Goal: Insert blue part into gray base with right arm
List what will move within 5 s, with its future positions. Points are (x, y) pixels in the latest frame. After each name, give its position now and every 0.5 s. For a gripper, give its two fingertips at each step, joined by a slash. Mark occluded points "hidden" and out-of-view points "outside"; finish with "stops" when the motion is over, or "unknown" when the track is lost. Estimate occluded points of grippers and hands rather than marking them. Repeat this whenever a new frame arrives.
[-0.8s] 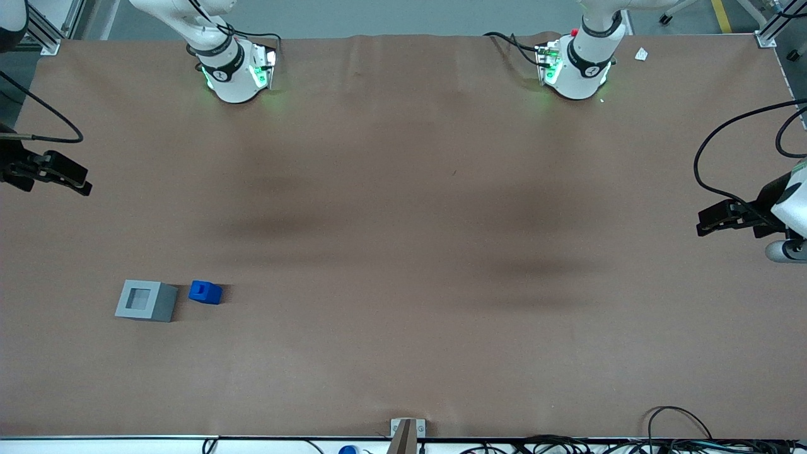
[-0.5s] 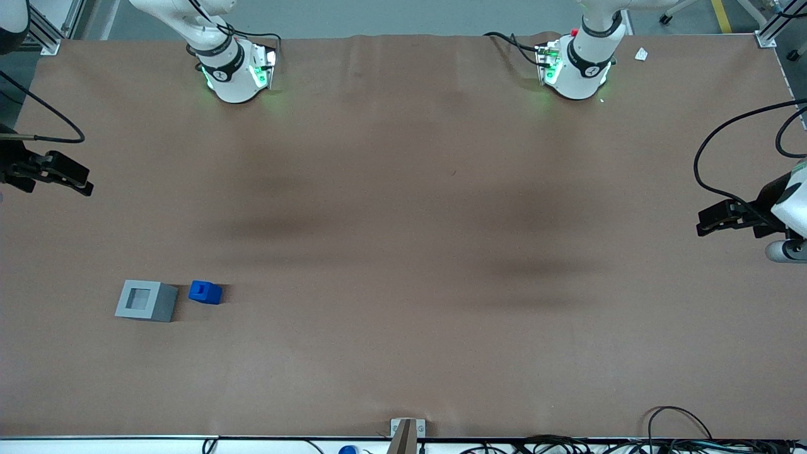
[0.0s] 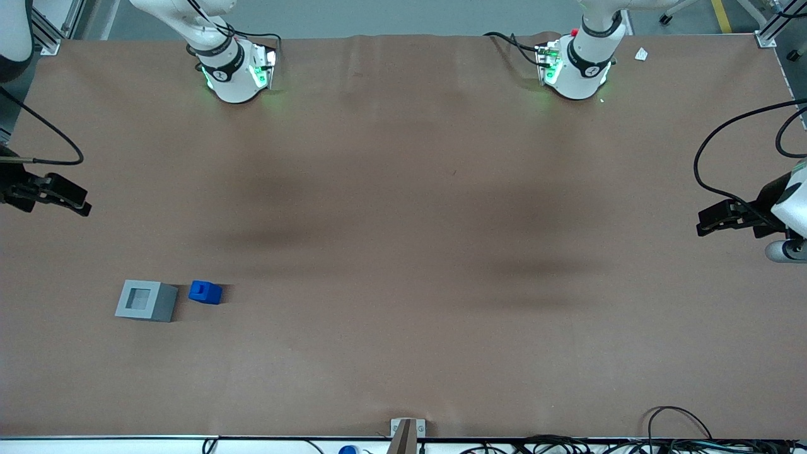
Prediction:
gripper: (36, 208)/(87, 211) (18, 221)/(75, 225) (104, 264)/(149, 264) (147, 292)/(182, 294) (167, 291)/(202, 291) (172, 288)/(206, 289) (186, 288)/(219, 291) (188, 289)/(214, 291) (189, 289)/(213, 291) stops

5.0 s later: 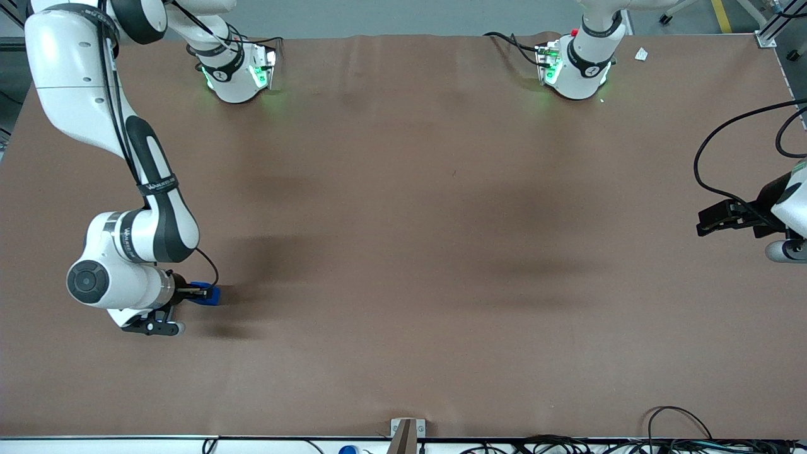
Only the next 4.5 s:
blue block part: (203, 294) (155, 294) (138, 294) (131, 294) stops
gripper: (190, 292)/(208, 294) (139, 293)/(158, 294) (115, 291)/(134, 292) (113, 292)/(133, 293) (115, 294)/(134, 296) (115, 295)/(134, 296) (108, 298)/(137, 301) (73, 301)/(113, 303) (36, 252)/(85, 253) (31, 186)/(83, 186)

